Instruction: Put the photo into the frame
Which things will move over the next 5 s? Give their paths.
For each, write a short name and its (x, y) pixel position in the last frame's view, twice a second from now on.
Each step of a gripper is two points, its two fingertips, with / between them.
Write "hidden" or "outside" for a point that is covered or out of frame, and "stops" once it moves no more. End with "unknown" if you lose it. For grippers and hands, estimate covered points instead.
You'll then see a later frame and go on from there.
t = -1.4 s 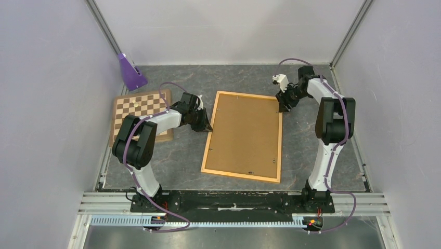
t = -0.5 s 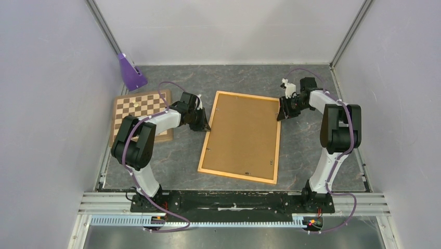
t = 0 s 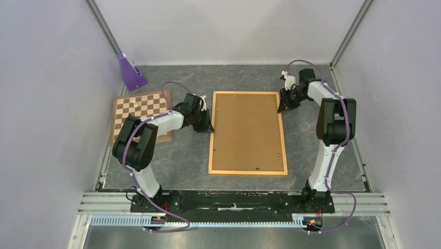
wooden picture frame: (247, 132) (249, 131) (251, 130) (253, 129) stops
robot's left gripper: (212, 131)/(214, 131) (224, 138)/(224, 138) (223, 136)/(226, 136) (215, 132)/(225, 134) (214, 136)/(223, 137) (219, 137)/(222, 137) stops
robot's right gripper: (279, 111)/(282, 111) (279, 104)/(281, 103) (276, 109)/(284, 106) (283, 123)/(293, 116) (285, 140)/(296, 132) (288, 149)/(296, 141) (288, 147)/(295, 141) (291, 145)/(295, 141) (292, 142)/(295, 139) (292, 140)/(295, 138) (292, 138)/(295, 136)

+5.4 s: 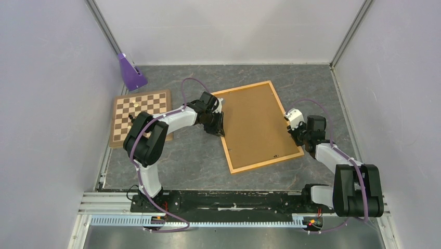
wooden picture frame: (254, 125) (254, 125) (254, 124) (254, 124) (254, 124) (256, 126) (258, 126) (258, 124) (251, 129) (244, 134) (241, 137)
robot's left gripper: (221, 135)/(224, 136) (221, 135)/(224, 136) (221, 135)/(224, 135) (221, 135)/(224, 135) (221, 135)/(224, 135) (222, 138)/(228, 138) (218, 125)/(228, 127) (212, 114)/(222, 116) (207, 101)/(217, 104) (208, 97)/(218, 102) (203, 109)/(212, 113)
robot's right gripper: (292, 136)/(294, 134) (292, 135)/(294, 134) (291, 134)/(293, 132) (287, 140)/(295, 134) (288, 136)/(296, 131) (292, 139)/(298, 135) (292, 128)/(298, 125) (289, 120)/(292, 119) (285, 112)/(286, 110) (270, 113)/(271, 111) (264, 116)/(265, 113)

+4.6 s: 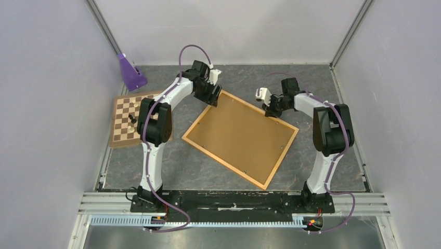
robot's left gripper: (207, 101)/(216, 106) (204, 110)/(210, 113) (205, 111)/(206, 112) (202, 116)/(204, 116) (202, 120)/(204, 120) stops
robot's right gripper: (266, 115)/(266, 112) (264, 116)/(265, 113) (267, 116)/(271, 108) (277, 111)/(287, 103) (284, 126)/(296, 119) (284, 136)/(294, 131) (287, 136)/(295, 132) (290, 135)/(294, 132) stops

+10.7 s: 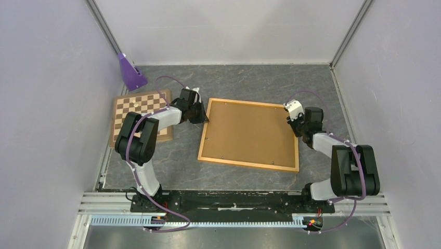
robot's left gripper: (207, 122)/(209, 121) (207, 122)/(209, 121) (210, 122)/(211, 122) (210, 122)/(211, 122) (207, 124)/(215, 123) (213, 112)/(223, 118) (229, 141)/(232, 157) (234, 157)/(234, 170) (237, 159)/(237, 169) (236, 161)/(236, 169) (236, 164)/(237, 165)
robot's right gripper: (292, 127)/(295, 125) (285, 128)/(286, 127) (285, 128)/(295, 123) (297, 123)/(306, 122) (297, 120)/(306, 119) (295, 124)/(306, 121) (289, 134)/(301, 126) (288, 138)/(300, 130) stops

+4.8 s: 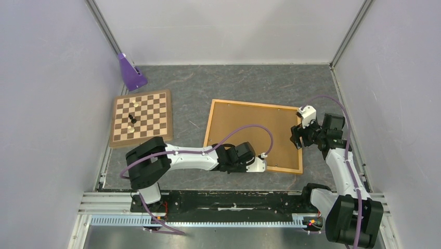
wooden picture frame: (254, 135) (254, 135) (258, 128) (260, 126) (261, 126) (261, 127) (262, 123) (265, 113) (271, 100) (278, 99) (284, 105)
robot's left gripper: (236, 163)/(236, 165) (238, 165)/(238, 166) (246, 157)/(246, 158) (250, 154)/(251, 156) (252, 155)/(252, 156) (253, 154)/(253, 155) (253, 136)/(255, 149) (241, 86)/(249, 104) (218, 77)/(230, 94) (222, 84)/(232, 102) (256, 81)/(257, 104)
robot's right gripper: (290, 138)/(302, 130) (292, 136)/(303, 126) (291, 151)/(297, 137) (291, 161)/(295, 146) (292, 155)/(297, 141) (292, 148)/(295, 140) (294, 142)/(296, 135) (297, 127)/(299, 120) (297, 116)/(300, 111) stops

